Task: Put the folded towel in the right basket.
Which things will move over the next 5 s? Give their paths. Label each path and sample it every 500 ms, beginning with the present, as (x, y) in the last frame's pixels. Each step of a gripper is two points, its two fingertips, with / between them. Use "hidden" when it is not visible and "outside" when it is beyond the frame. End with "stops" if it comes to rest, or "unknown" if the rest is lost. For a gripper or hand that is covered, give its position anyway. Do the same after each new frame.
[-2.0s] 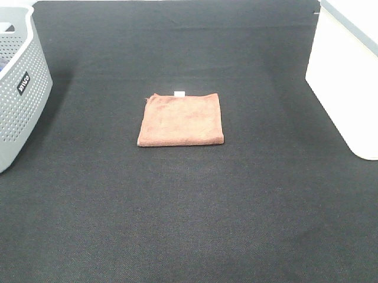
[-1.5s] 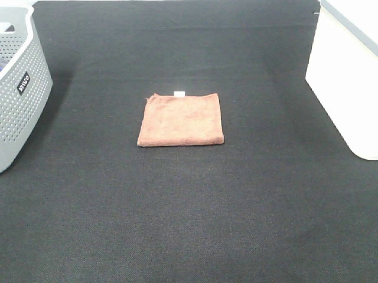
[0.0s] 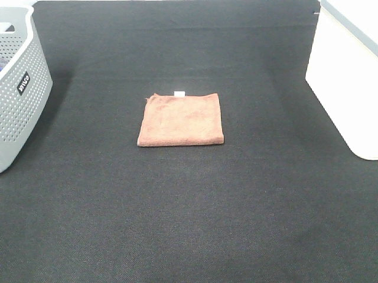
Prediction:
black robot gripper: outside outside outside outside outside outside outside (308, 65)/(345, 66) (246, 84)/(279, 89) (217, 101)/(245, 110) (203, 111)/(229, 120)

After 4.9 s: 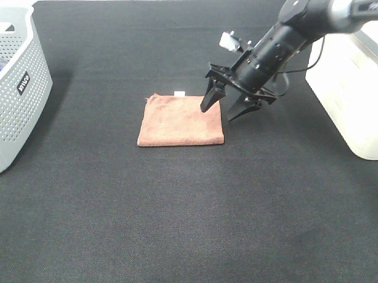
folded orange towel: (181, 120) (181, 120) (181, 120) (184, 110) (208, 67) (268, 9) (314, 1) hidden hidden hidden hidden
black robot gripper: (203, 111)/(229, 120) (205, 110)/(231, 119) (194, 116)/(220, 118) (197, 97)/(205, 95) (209, 50)/(214, 49) outside outside outside outside outside outside

